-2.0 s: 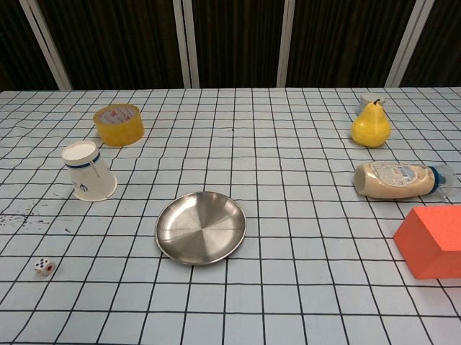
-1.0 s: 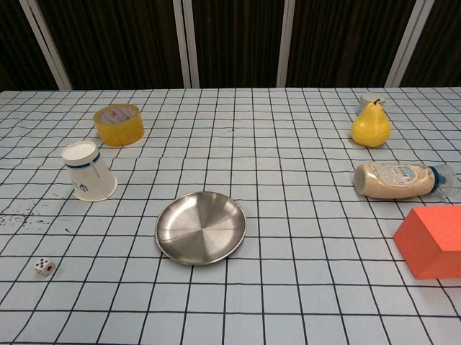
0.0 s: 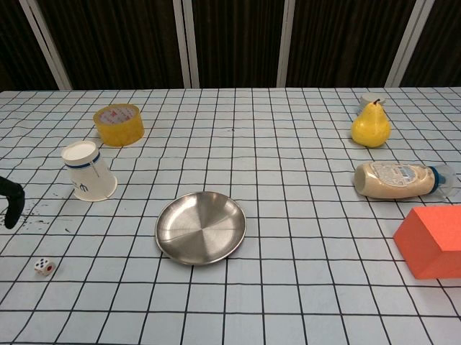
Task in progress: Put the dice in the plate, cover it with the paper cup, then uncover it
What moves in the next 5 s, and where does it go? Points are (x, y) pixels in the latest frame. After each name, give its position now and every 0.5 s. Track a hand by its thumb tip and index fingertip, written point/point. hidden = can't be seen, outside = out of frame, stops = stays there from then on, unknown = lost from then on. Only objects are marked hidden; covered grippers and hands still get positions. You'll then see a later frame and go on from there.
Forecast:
white dice: (45, 267) (45, 267) (45, 267) (45, 267) (45, 267) (50, 258) (78, 209) (139, 199) (192, 215) (204, 225) (203, 226)
robot hand: (0, 265)/(9, 226) (6, 271)/(38, 233) (19, 277)/(49, 244) (32, 275)/(51, 251) (38, 276)/(53, 256) (44, 266)/(55, 249) (73, 218)/(82, 199) (136, 206)/(143, 190) (189, 222)/(196, 207) (186, 229)/(211, 193) (109, 165)/(118, 128)

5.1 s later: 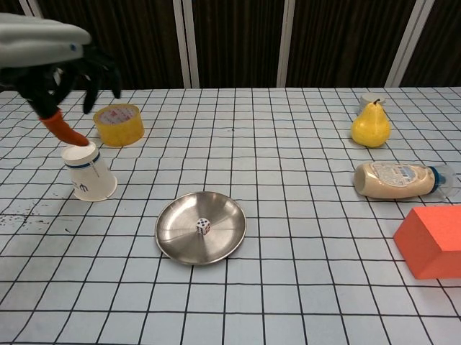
white paper cup: (89, 172) (89, 172) (89, 172) (89, 172) (89, 172) (89, 172) (89, 172) (89, 171) (95, 164) (127, 147) (173, 166)
robot hand: (86, 143)/(86, 111) (7, 128)/(6, 98) (63, 152)/(67, 121) (64, 163)/(79, 125) (70, 174)/(86, 136) (82, 178)/(94, 143) (71, 173)/(81, 140) (73, 175)/(82, 141) (81, 165)/(87, 133) (111, 147)/(116, 113) (156, 164)/(163, 128)

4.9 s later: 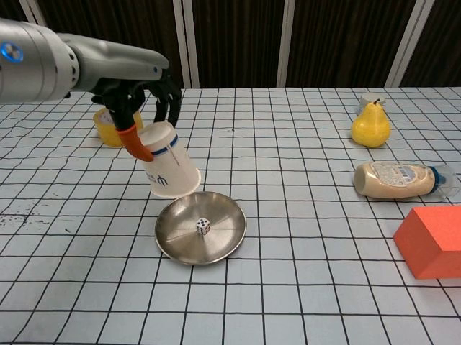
white paper cup: (169, 161) (189, 185) (198, 202) (201, 208) (201, 203) (212, 212) (220, 227) (207, 218) (207, 218) (217, 227) (207, 213)
round metal plate: (201, 228) (201, 228) (201, 228) (201, 228) (201, 228) (204, 229) (211, 241) (202, 233) (202, 233) (207, 237) (204, 233)
robot hand: (151, 159)/(158, 123) (175, 183)/(181, 147) (186, 202)/(192, 166) (190, 209)/(196, 173) (193, 204)/(199, 169) (208, 220)/(217, 179) (220, 236)/(226, 192) (205, 228)/(210, 184) (205, 226)/(209, 183) (215, 234)/(218, 190) (204, 223)/(210, 179)

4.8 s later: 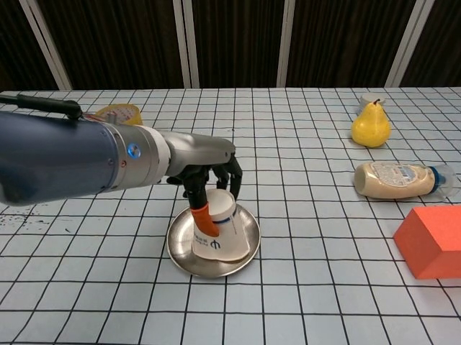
white paper cup: (220, 226) (187, 194) (197, 203) (219, 229) (215, 233) (220, 204) (146, 146) (67, 128) (73, 149) (100, 160) (99, 166)
round metal plate: (213, 239) (189, 223) (190, 225) (212, 254) (207, 250) (197, 239) (193, 235) stops
robot hand: (218, 235)/(221, 190) (184, 205)/(193, 162) (194, 216)/(203, 175) (220, 247)/(227, 196) (217, 254)/(225, 202) (220, 225)/(224, 169) (143, 166)/(146, 108) (65, 146)/(67, 96) (74, 164)/(75, 120) (94, 164)/(100, 126) (86, 157)/(98, 117)

